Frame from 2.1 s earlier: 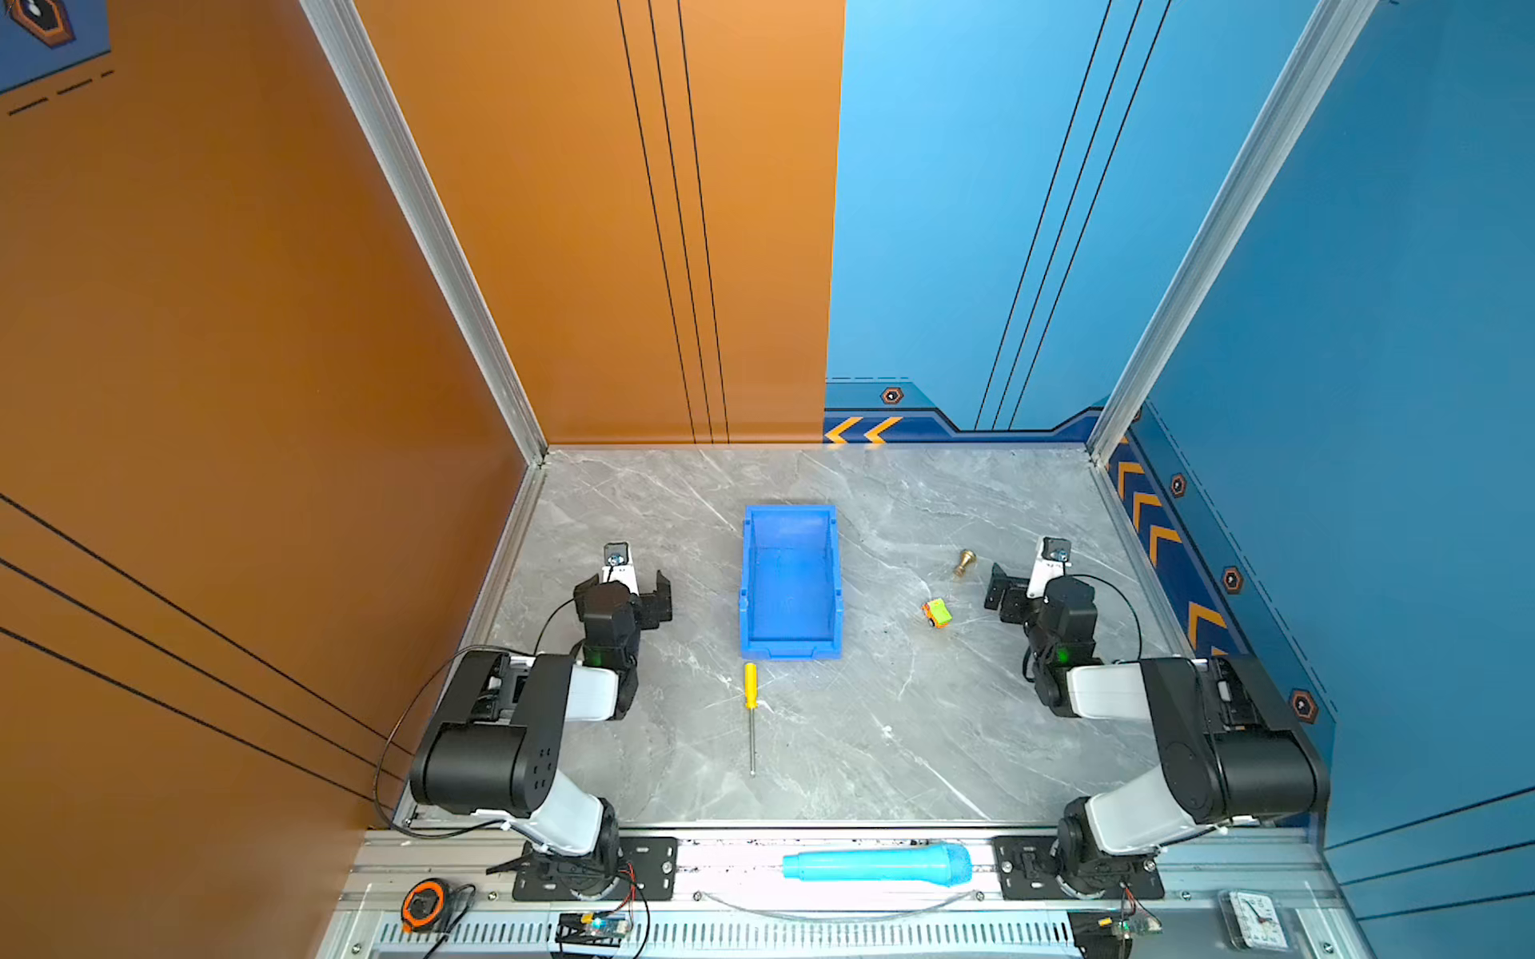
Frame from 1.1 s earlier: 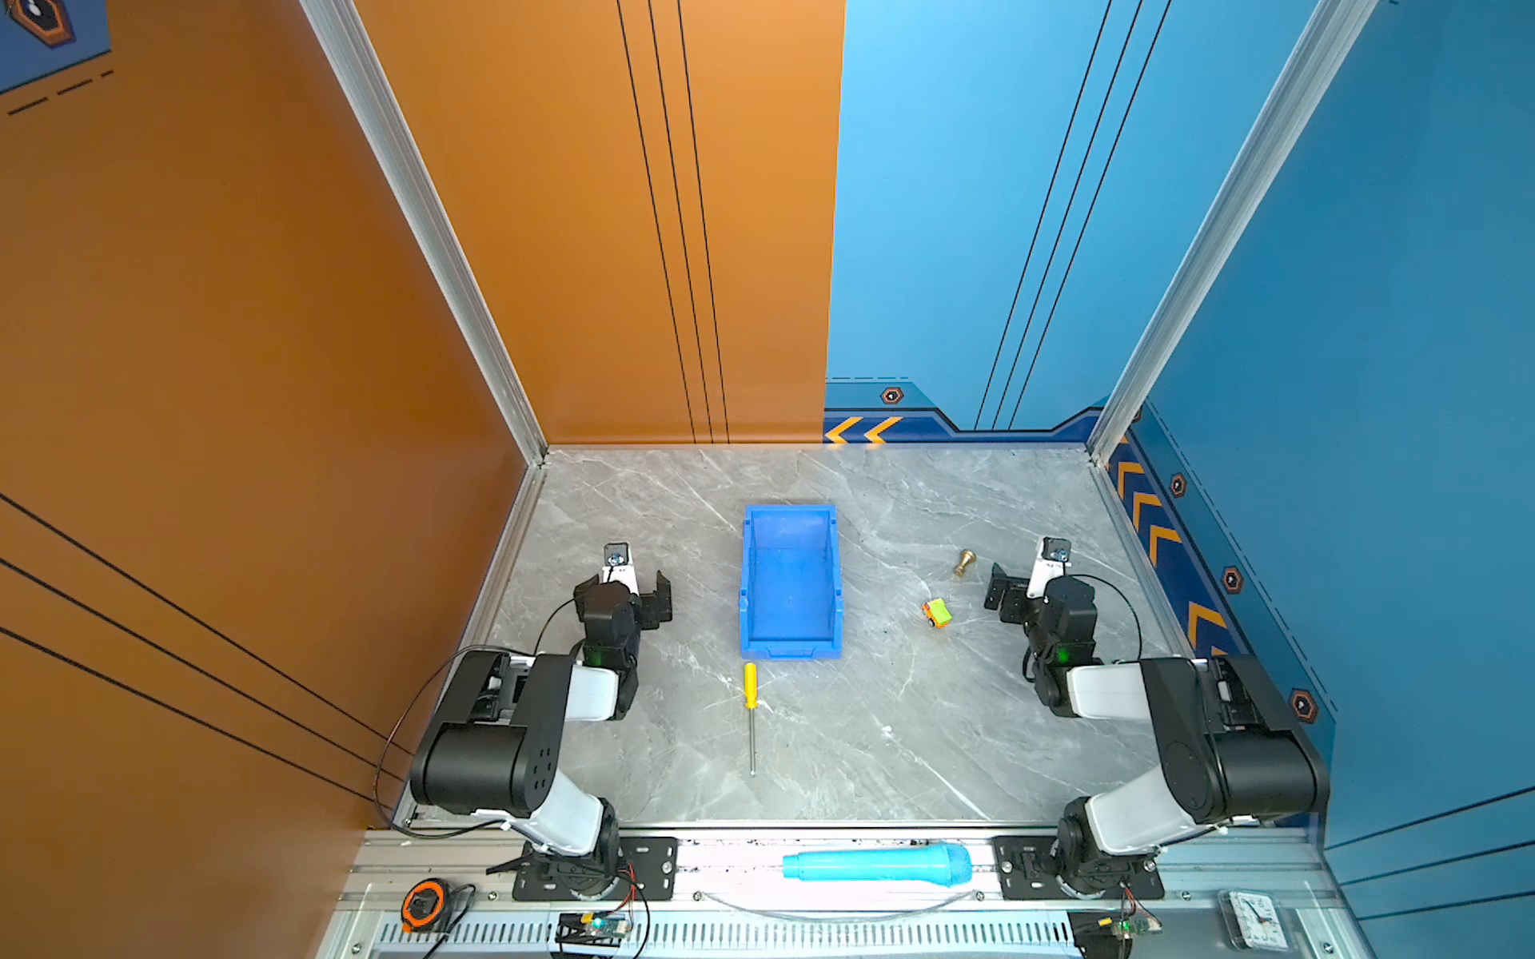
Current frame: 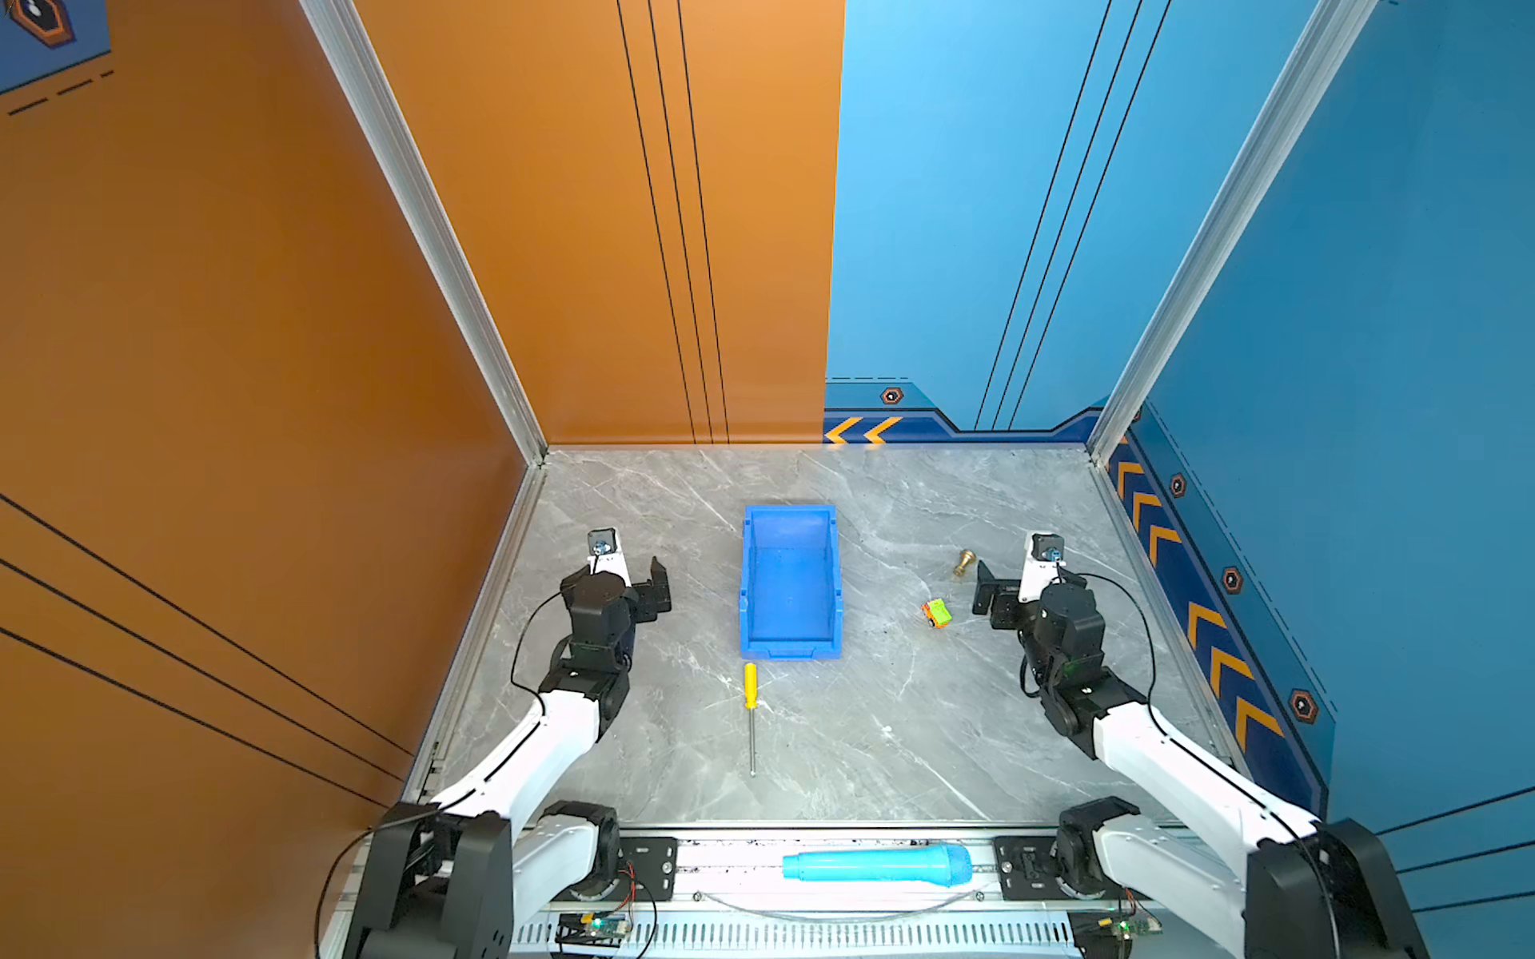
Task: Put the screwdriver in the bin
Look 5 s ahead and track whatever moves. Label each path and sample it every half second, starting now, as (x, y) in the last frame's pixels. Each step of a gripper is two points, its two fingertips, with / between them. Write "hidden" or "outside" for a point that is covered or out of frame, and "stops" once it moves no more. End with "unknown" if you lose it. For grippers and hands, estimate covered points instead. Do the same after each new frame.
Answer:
yellow-handled screwdriver: (751, 712) (751, 712) (751, 712) (751, 712) (751, 712) (751, 713) (751, 718) (742, 703) (754, 616) (774, 572) (787, 574)
left gripper: (583, 566)/(655, 559) (630, 594)/(699, 593) (688, 641)/(747, 643) (730, 683)/(778, 683) (731, 690)/(779, 690) (736, 689)/(777, 689) (743, 691)/(765, 691) (735, 674)/(757, 674) (748, 588)/(770, 588) (769, 546)/(791, 549) (783, 553)/(804, 555)
right gripper: (981, 561)/(1046, 568) (927, 597)/(992, 601) (883, 663)/(944, 689) (861, 719)/(918, 773) (861, 717)/(916, 774) (861, 715)/(916, 773) (864, 709)/(917, 769) (862, 701)/(914, 761) (840, 664)/(887, 720) (825, 629)/(864, 680) (822, 617)/(859, 667)

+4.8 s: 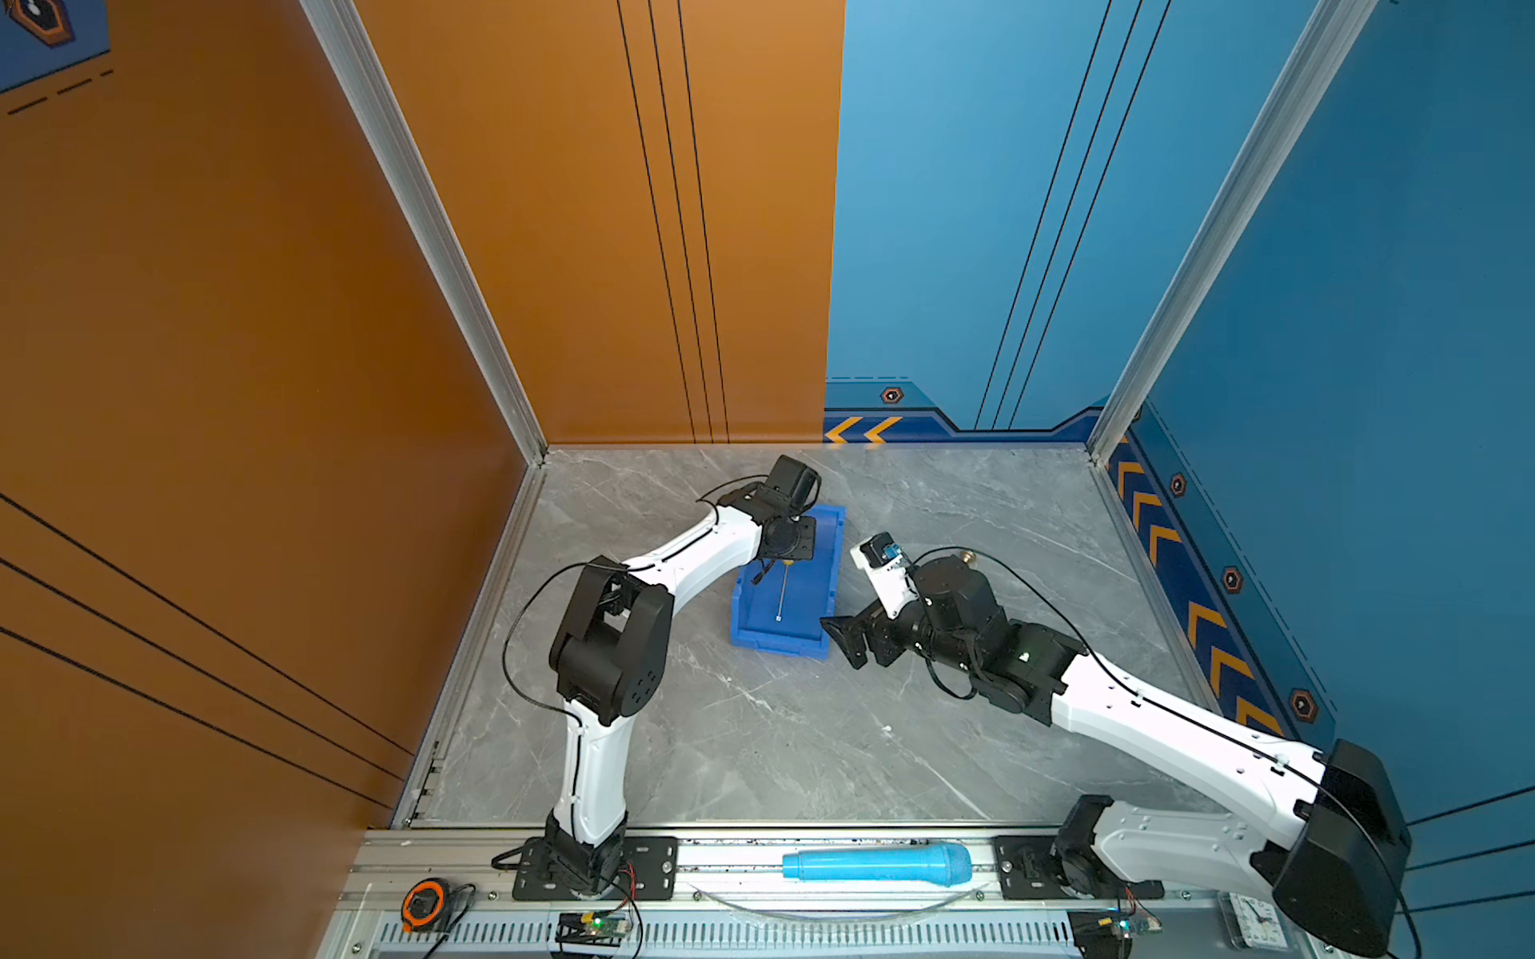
left gripper: (779, 549)/(801, 551) (788, 559)/(807, 561) (789, 561)/(810, 563) (779, 559)/(818, 563) (773, 541)/(822, 544) (775, 546)/(831, 550) (742, 586)/(805, 590) (617, 617)/(705, 614) (562, 631)/(645, 624) (568, 628)/(642, 620) (584, 605)/(652, 601)
right gripper: (820, 619)/(859, 669) (824, 615)/(861, 665) (827, 612)/(865, 664) (833, 604)/(872, 658) (849, 605)/(887, 662) (872, 613)/(908, 671) (908, 628)/(949, 681) (966, 613)/(1027, 636) (1009, 619)/(1081, 629) (1011, 620)/(1081, 625) (1004, 592)/(1070, 599)

